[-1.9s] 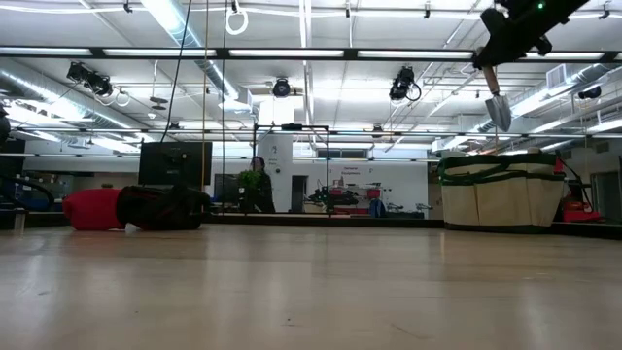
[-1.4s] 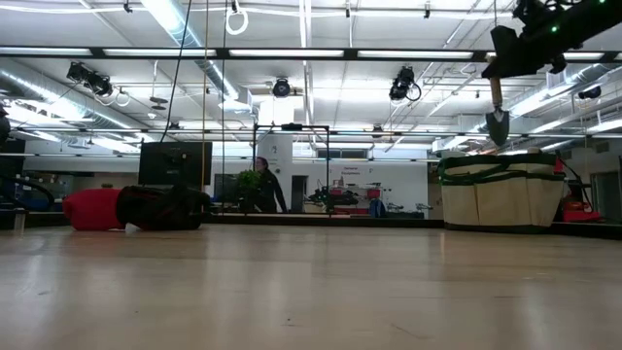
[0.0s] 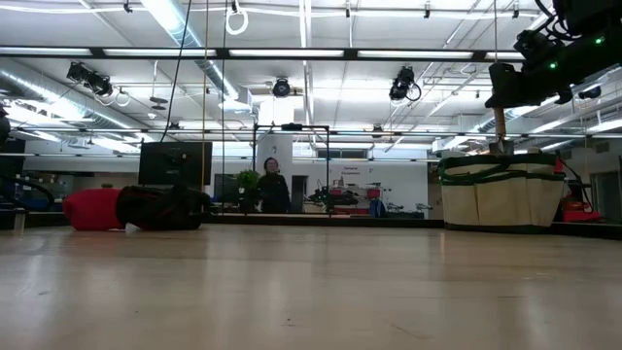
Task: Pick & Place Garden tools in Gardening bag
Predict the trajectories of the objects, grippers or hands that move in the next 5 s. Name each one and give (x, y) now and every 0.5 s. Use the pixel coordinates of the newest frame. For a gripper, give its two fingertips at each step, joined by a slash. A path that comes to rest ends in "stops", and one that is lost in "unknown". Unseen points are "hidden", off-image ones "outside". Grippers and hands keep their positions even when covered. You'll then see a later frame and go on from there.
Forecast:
robot's left gripper: outside outside outside outside outside outside outside outside outside (232, 27)/(233, 19) (221, 56)/(225, 43)
robot's right gripper: (486, 105)/(491, 105) (486, 109)/(493, 110) (480, 108)/(497, 112) (471, 96)/(485, 100) (476, 46)/(490, 54) (459, 27)/(467, 39) (446, 3)/(447, 21) outside outside outside outside

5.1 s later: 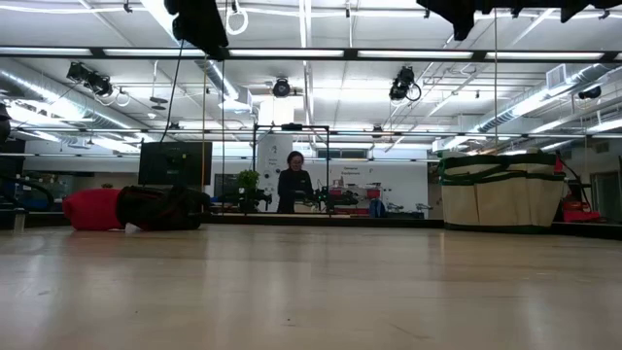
robot's left gripper: (219, 61)/(223, 48) (206, 107)/(207, 98) (186, 154)/(184, 151) (179, 173)/(178, 172) (176, 178)/(175, 176) (178, 180)/(167, 178) (178, 198)/(166, 198) (189, 182)/(179, 181) (178, 191)/(162, 193) (182, 195)/(168, 197) (178, 196)/(171, 197)
robot's right gripper: outside/(417, 0) outside/(412, 14) (410, 5)/(404, 27) (406, 12)/(402, 33) (406, 12)/(402, 33) (406, 12)/(402, 33) (406, 16)/(403, 37) (407, 20)/(404, 41) stops

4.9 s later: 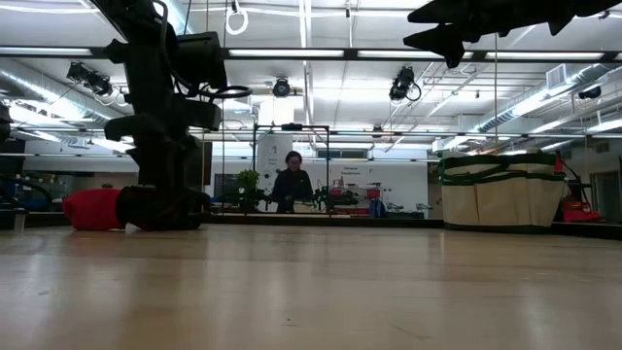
red and black gardening glove: (135, 208) (135, 208) (136, 208) (151, 193) (213, 126) (275, 60) (293, 23) (314, 9) (317, 4) (328, 2) (330, 0)
robot's left gripper: (178, 196)/(169, 197) (177, 196)/(172, 196) (175, 196)/(174, 196) (205, 169)/(204, 169) (269, 79)/(269, 79) (294, 0)/(294, 0) outside outside outside outside outside
robot's right gripper: (407, 21)/(404, 42) (407, 21)/(404, 42) (407, 21)/(404, 42) (407, 21)/(404, 42) (407, 20)/(404, 42) (405, 2)/(402, 27) outside outside outside outside outside

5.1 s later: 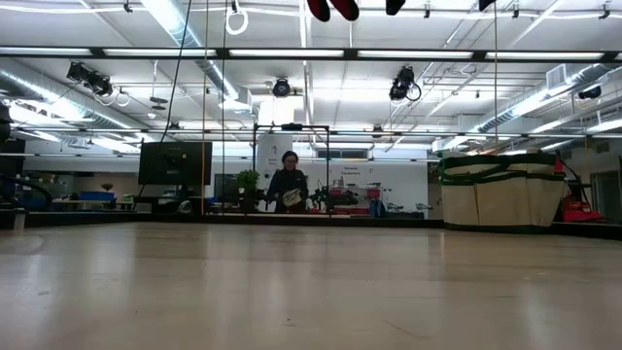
red and black gardening glove: (329, 0) (326, 1) (325, 1) (328, 1) (333, 1) (336, 1) (331, 1) (326, 0) (326, 0) (354, 3) (384, 40)

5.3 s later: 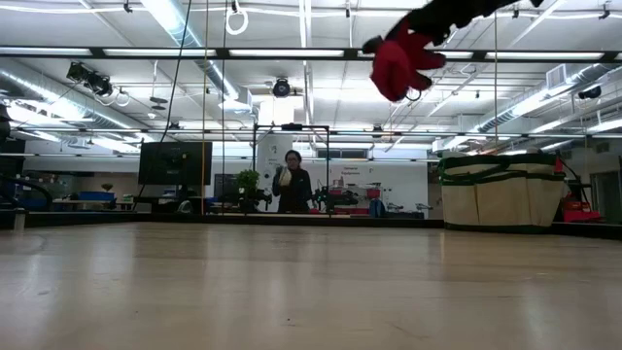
red and black gardening glove: (401, 62) (429, 90) (447, 93) (475, 88) (487, 88) (498, 88) (508, 86) (508, 85) (509, 100) (511, 120) (511, 136)
robot's right gripper: (404, 24)/(404, 25) (436, 59)/(436, 59) (463, 65)/(463, 65) (491, 57)/(491, 57) (509, 58)/(509, 58) (507, 57)/(508, 57) (512, 55)/(512, 55) (508, 52)/(508, 52) (511, 65)/(511, 65) (508, 92)/(508, 92) (510, 109)/(511, 109)

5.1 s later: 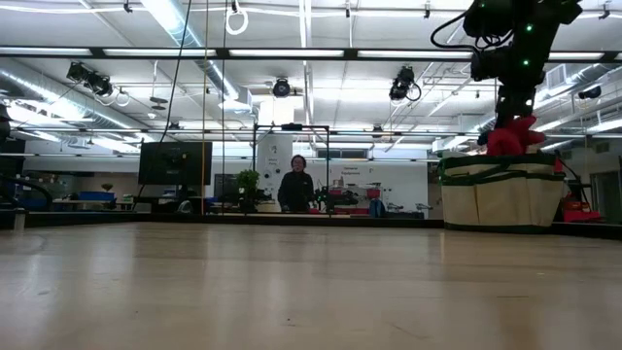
red and black gardening glove: (511, 139) (511, 139) (515, 142) (522, 148) stops
robot's right gripper: (510, 110)/(510, 110) (508, 107)/(508, 107) (510, 116)/(510, 116) (514, 132)/(514, 131) (503, 139)/(505, 131) (491, 115)/(500, 102) (455, 91)/(461, 90) (442, 78)/(445, 81) (424, 56)/(425, 57) (399, 35)/(399, 35) (372, 29)/(372, 29)

